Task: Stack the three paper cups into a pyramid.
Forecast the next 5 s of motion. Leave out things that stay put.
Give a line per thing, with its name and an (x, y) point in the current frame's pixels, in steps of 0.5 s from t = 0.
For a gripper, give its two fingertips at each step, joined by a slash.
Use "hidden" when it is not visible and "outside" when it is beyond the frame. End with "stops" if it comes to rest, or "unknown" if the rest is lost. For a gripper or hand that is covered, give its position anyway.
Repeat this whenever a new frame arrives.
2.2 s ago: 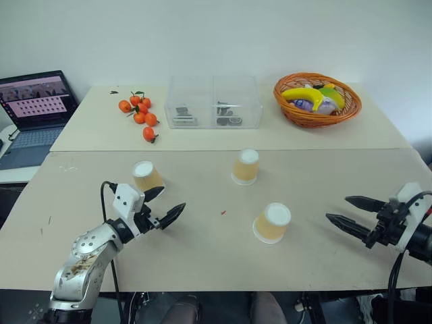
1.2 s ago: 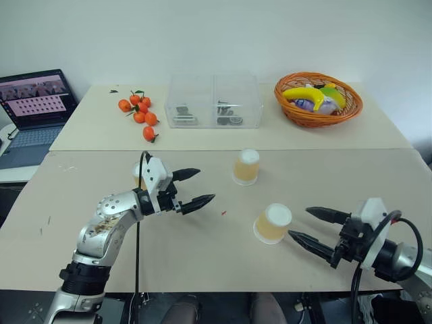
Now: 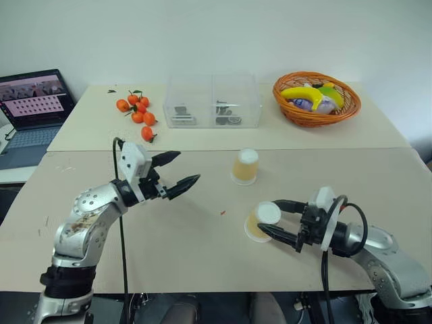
tan paper cup: (262, 222) (234, 211) (209, 200) (197, 194) (194, 200) (196, 203) stops
tan paper cup: (245, 167) (243, 167) (240, 167) (239, 166) (236, 166) (237, 166) (238, 166) (235, 165) (228, 162) (226, 165) (239, 174)
tan paper cup: (147, 180) (145, 181) (142, 181) (140, 181) (137, 182) (138, 181) (139, 181) (138, 182) (136, 182) stops
left gripper: (181, 153)/(200, 175) (148, 160)/(172, 174) (130, 169)/(157, 177) (135, 173)/(163, 183) (145, 170)/(172, 181) (156, 167)/(181, 178) (159, 168)/(183, 182) (160, 183)/(182, 201) (161, 189)/(185, 208) (158, 188)/(183, 206) (152, 191)/(177, 208)
right gripper: (269, 202)/(257, 225) (241, 189)/(230, 213) (215, 179)/(206, 203) (199, 174)/(191, 197) (198, 178)/(190, 200) (223, 182)/(215, 203) (256, 178)/(245, 197) (253, 160)/(241, 177) (239, 150)/(227, 168) (235, 149)/(224, 167) (242, 154)/(235, 171)

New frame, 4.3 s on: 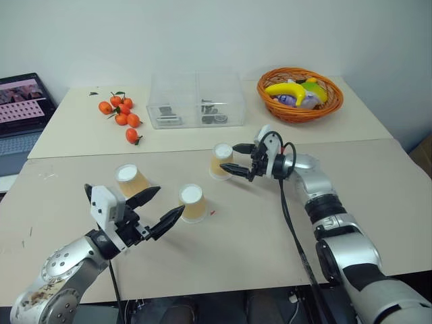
tan paper cup: (221, 162) (234, 170) (246, 179) (224, 195) (219, 200) (215, 198) (217, 201) stops
tan paper cup: (134, 183) (134, 183) (134, 183) (134, 183) (134, 183) (134, 183) (134, 183) (138, 182) (138, 182) (138, 182) (146, 178)
left gripper: (161, 187)/(185, 205) (155, 190)/(179, 207) (149, 193)/(174, 209) (152, 190)/(176, 207) (150, 188)/(175, 204) (148, 182)/(174, 197) (126, 179)/(153, 186) (84, 218)/(112, 217) (97, 192)/(125, 196) (119, 173)/(144, 180) (133, 165)/(156, 170)
right gripper: (232, 147)/(219, 165) (239, 152)/(230, 169) (247, 157)/(241, 174) (223, 172)/(219, 191) (216, 178)/(213, 198) (217, 180)/(208, 205) (232, 185)/(229, 207) (258, 162)/(254, 182) (257, 167)/(254, 190) (259, 166)/(253, 190) (260, 164)/(254, 189)

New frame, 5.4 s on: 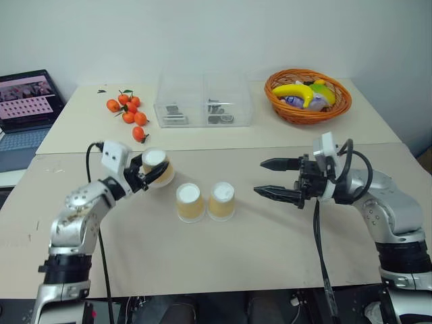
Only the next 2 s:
tan paper cup: (158, 168) (190, 155) (199, 161) (202, 172) (205, 178)
left gripper: (147, 153)/(169, 161) (180, 131)/(200, 153) (191, 135)/(209, 160) (196, 146)/(212, 170) (203, 152)/(214, 176)
right gripper: (260, 164)/(253, 189) (262, 167)/(255, 191) (265, 168)/(256, 191) (267, 168)/(258, 192) (269, 169)/(260, 192)

